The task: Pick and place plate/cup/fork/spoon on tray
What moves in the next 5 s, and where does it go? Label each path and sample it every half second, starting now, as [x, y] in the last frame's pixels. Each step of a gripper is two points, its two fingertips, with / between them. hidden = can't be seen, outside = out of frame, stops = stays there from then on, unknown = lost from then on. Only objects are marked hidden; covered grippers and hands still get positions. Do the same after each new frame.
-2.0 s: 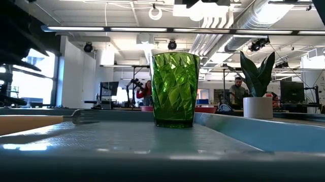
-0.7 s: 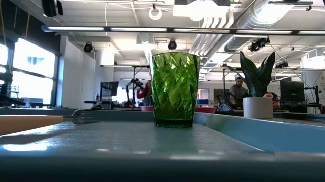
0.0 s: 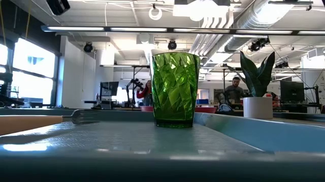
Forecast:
green faceted cup: [175, 89] [175, 89] [175, 89] [175, 89] [175, 89] [175, 89] [175, 89] [175, 89] [185, 90] [197, 90] [207, 91]
fork with peach handle: [39, 122] [39, 122] [39, 122] [39, 122] [39, 122] [39, 122] [39, 122] [39, 122] [45, 123] [58, 123] [75, 123]
blue-grey tray: [132, 140] [132, 140] [132, 140] [132, 140] [132, 140] [132, 140] [132, 140] [132, 140] [137, 139] [142, 138] [147, 138]
robot's left gripper: outside outside [18, 41]/[14, 35] outside outside outside outside outside outside outside outside

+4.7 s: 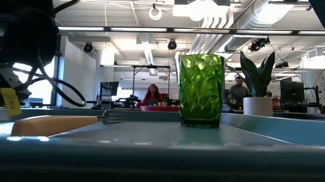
green faceted cup: [201, 90] [212, 91] [224, 91] [235, 91] [245, 91] [253, 92] stops
fork with peach handle: [63, 123] [83, 123] [103, 124] [121, 124] [138, 124] [152, 123] stops
blue-grey tray: [144, 138] [149, 138] [154, 137] [158, 137] [162, 136] [165, 136] stops
robot's left gripper: outside outside outside outside outside [3, 121]/outside outside [8, 68]/[1, 66] [25, 54]/[18, 51] [29, 50]/[22, 47] [33, 48]/[26, 45]
robot's right gripper: outside outside outside outside outside outside outside outside outside outside [121, 33]/[147, 42]

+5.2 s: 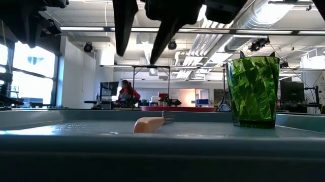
fork with peach handle: [152, 123] [152, 123] [152, 123] [151, 123] [147, 122] [142, 113] [146, 83] [166, 49] [182, 29] [200, 42] [219, 77]
robot's left gripper: [33, 48]/[26, 45] [33, 48]/[26, 45] [33, 48]/[26, 45] [33, 48]/[26, 45] [33, 48]/[26, 45] [33, 48]/[26, 45] [33, 48]/[26, 45] [33, 48]/[26, 45] [34, 49]/[27, 45] [45, 51]/[41, 49] [55, 53]/[53, 51]
robot's right gripper: [123, 57]/[150, 65] [128, 100]/[157, 106] [132, 121]/[161, 126] [134, 136]/[157, 140] [140, 137]/[148, 138] [136, 128]/[143, 129] [137, 91]/[144, 92] [158, 44]/[164, 46] [164, 19]/[169, 21] [202, 23]/[206, 24] [222, 67]/[226, 67]

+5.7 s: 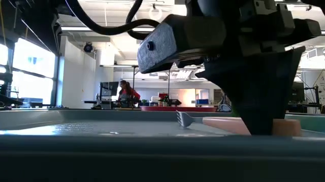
fork with peach handle: [245, 125] [251, 124] [260, 126] [263, 127] [264, 128] [263, 128] [248, 128] [188, 128] [164, 127] [150, 126] [144, 125]
robot's right gripper: [266, 139]/[269, 137] [271, 137]/[275, 135] [281, 145]/[287, 141] [295, 147]/[301, 142] [286, 146]/[297, 138] [283, 136]/[299, 126] [255, 139]/[274, 131] [176, 133]/[199, 133] [117, 116]/[138, 120] [126, 58]/[141, 64] [150, 64]/[162, 66]

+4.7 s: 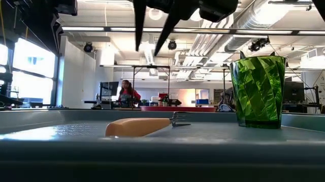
robot's left gripper: [58, 54]/[57, 53] [58, 54]/[56, 53] [59, 54]/[57, 53] [95, 28]/[95, 19] [130, 5]/outside [152, 16]/[156, 5] [157, 38]/[163, 29] [150, 62]/[159, 54] [148, 77]/[158, 70] [153, 96]/[165, 90] [164, 107]/[175, 101]
robot's right gripper: [139, 53]/[153, 57] [151, 68]/[163, 70] [156, 51]/[167, 54] [170, 18]/[178, 21] outside outside outside outside stops

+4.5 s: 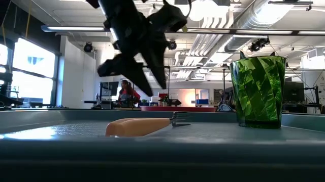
fork with peach handle: [144, 125] [144, 125] [144, 125] [144, 125] [144, 125] [141, 125] [113, 90] [84, 55] [71, 47] [62, 47] [53, 47]
robot's left gripper: [153, 96]/[165, 90] [164, 107]/[175, 101] [168, 105]/[179, 100] [175, 114]/[186, 108] [168, 125]/[179, 120] [170, 124]/[175, 122] [170, 122]/[170, 122] [155, 78]/[156, 78] [127, 26]/[127, 26] [102, 30]/[102, 30] [95, 58]/[95, 58]

